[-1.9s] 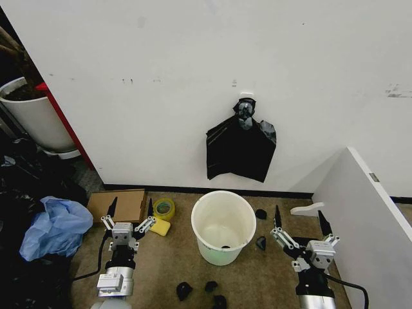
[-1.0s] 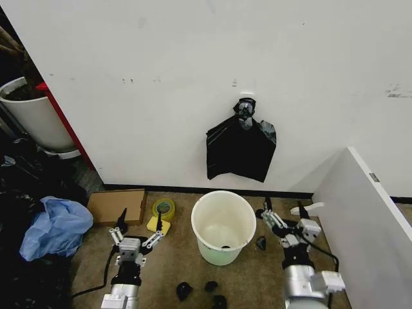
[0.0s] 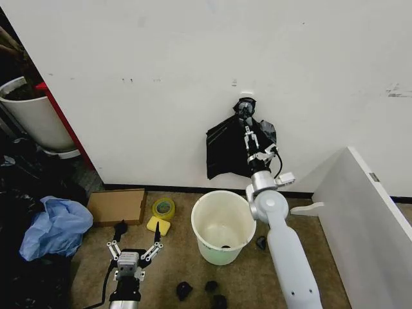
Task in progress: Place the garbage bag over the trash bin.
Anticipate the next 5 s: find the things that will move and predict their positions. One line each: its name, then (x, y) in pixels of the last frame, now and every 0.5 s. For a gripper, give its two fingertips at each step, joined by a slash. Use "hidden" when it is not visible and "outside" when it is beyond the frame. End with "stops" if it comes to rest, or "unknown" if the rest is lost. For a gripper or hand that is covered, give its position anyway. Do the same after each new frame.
black garbage bag: (241, 143) (241, 143) (241, 143) (241, 143) (240, 143) (237, 145) (233, 154) (230, 164) (230, 165) (233, 162) (233, 161)
robot's left gripper: (125, 223)/(157, 224) (123, 227)/(156, 226) (121, 228)/(154, 226) (123, 229)/(155, 227) (123, 228)/(155, 225) (128, 226)/(158, 224) (130, 222)/(159, 221) (130, 221)/(159, 219) (134, 220)/(163, 220) (154, 187)/(181, 191) (217, 151)/(239, 166)
robot's right gripper: (246, 138)/(245, 124) (248, 131)/(247, 117) (245, 124)/(245, 117) (247, 125)/(247, 125) (240, 139)/(240, 139) (230, 169)/(230, 169) (222, 202)/(222, 202) (216, 229)/(215, 229) (214, 237)/(214, 237) (214, 224)/(214, 224) (216, 216)/(216, 216)

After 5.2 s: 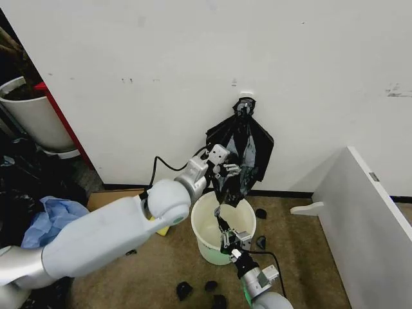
black garbage bag: (233, 161) (232, 163) (232, 164) (231, 163) (230, 162) (230, 160) (229, 159) (229, 158) (230, 159) (225, 171) (226, 190)
robot's left gripper: (224, 145)/(243, 159) (221, 155)/(236, 169) (226, 166)/(242, 181) (227, 165)/(232, 170) (225, 161)/(226, 161) (213, 152)/(213, 152) (215, 155)/(215, 155) (215, 156)/(215, 156) (214, 156)/(214, 156) (207, 163)/(207, 163) (204, 180)/(204, 180)
robot's right gripper: (217, 218)/(217, 218) (214, 226)/(214, 226) (205, 232)/(205, 232) (205, 230)/(205, 230) (209, 225)/(209, 225) (243, 224)/(231, 227) (253, 182)/(231, 184) (249, 172)/(237, 172) (247, 169)/(247, 169) (246, 179)/(246, 179) (246, 192)/(246, 192)

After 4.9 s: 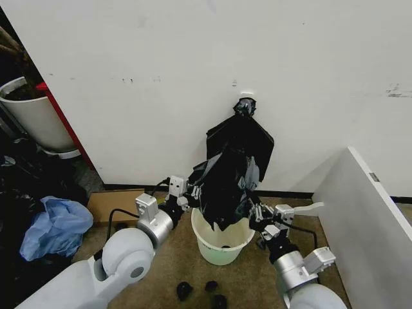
black garbage bag: (225, 187) (230, 200) (226, 216) (223, 224) (222, 238) (220, 234) (219, 233) (219, 231) (211, 230) (215, 231) (217, 232)
robot's left gripper: (205, 178)/(205, 178) (213, 188)/(213, 188) (204, 211)/(204, 211) (190, 223)/(190, 223) (184, 235)/(184, 235) (180, 233)/(180, 233) (170, 228)/(182, 228) (170, 239)/(191, 236) (139, 225)/(161, 223) (151, 229)/(174, 229) (166, 234)/(188, 233)
robot's right gripper: (247, 191)/(247, 191) (251, 201)/(251, 201) (252, 218)/(252, 218) (261, 237)/(261, 237) (262, 252)/(262, 252) (261, 245)/(260, 245) (271, 251)/(258, 250) (276, 247)/(253, 247) (293, 241)/(270, 240) (286, 240)/(264, 240) (272, 235)/(246, 240)

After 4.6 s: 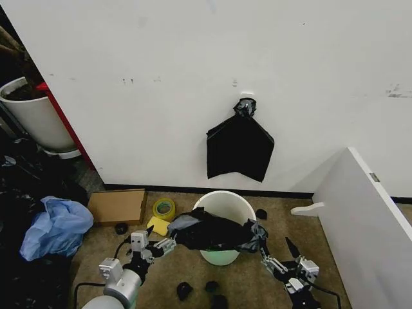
black garbage bag: (217, 232) (218, 232) (218, 231) (219, 231) (219, 230) (220, 230) (220, 230) (214, 228) (203, 222) (203, 213) (201, 208)
robot's left gripper: (154, 227)/(177, 227) (170, 236)/(190, 234) (170, 229)/(191, 234) (183, 224)/(197, 254) (156, 219)/(180, 234) (149, 237)/(176, 245) (151, 242)/(178, 250) (152, 244)/(178, 251) (152, 243)/(179, 250) (153, 240)/(179, 247) (154, 236)/(181, 244)
robot's right gripper: (283, 238)/(260, 238) (267, 233)/(242, 240) (245, 216)/(220, 230) (253, 210)/(229, 218) (264, 197)/(240, 202) (260, 186)/(242, 191) (236, 188)/(223, 199) (230, 194)/(224, 200) (230, 195)/(230, 196) (244, 200)/(244, 200) (246, 208)/(246, 208)

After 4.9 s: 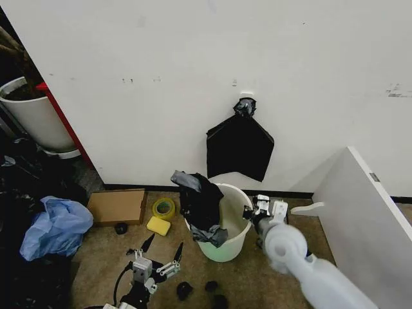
black garbage bag: (200, 207) (204, 212) (208, 216) (210, 219) (210, 219) (210, 219) (210, 219) (205, 216) (203, 218) (203, 221) (202, 224)
white trash bin: (219, 222) (221, 226) (223, 231) stops
robot's left gripper: (155, 237)/(181, 245) (153, 234)/(179, 241) (156, 227)/(182, 235) (158, 222)/(185, 231) (169, 219)/(193, 224) (182, 220)/(199, 222) (188, 220)/(193, 220) (186, 220)/(186, 220) (179, 225)/(179, 225) (167, 226)/(177, 226) (173, 222)/(196, 223)
robot's right gripper: (247, 205)/(246, 205) (247, 218)/(247, 218) (259, 220)/(248, 217) (264, 208)/(239, 207) (266, 213)/(240, 213) (266, 217)/(241, 217) stops

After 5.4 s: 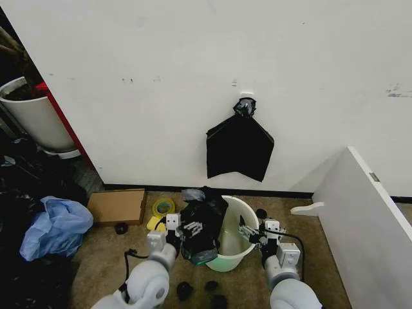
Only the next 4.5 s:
black garbage bag: (202, 224) (202, 224) (203, 224) (203, 222) (203, 215) (203, 217) (203, 220) (204, 220) (209, 215) (218, 204)
white trash bin: (225, 233) (225, 233) (225, 233) (224, 229) (224, 218) (224, 220) (225, 224) (225, 225) (225, 227) (220, 229)
robot's left gripper: (179, 215)/(201, 215) (187, 211)/(207, 211) (193, 219)/(205, 218) (196, 218)/(198, 218) (196, 208)/(196, 208) (194, 209)/(195, 209) (195, 212)/(196, 212) (195, 211)/(196, 211) (194, 212)/(195, 212) (189, 209)/(190, 209)
robot's right gripper: (267, 219)/(242, 217) (268, 219)/(242, 217) (269, 218)/(243, 216) (269, 217)/(243, 215) (259, 200)/(231, 202) (228, 198)/(203, 205) (218, 203)/(198, 208) (214, 207)/(208, 209) (223, 196)/(223, 196) (252, 188)/(252, 188)

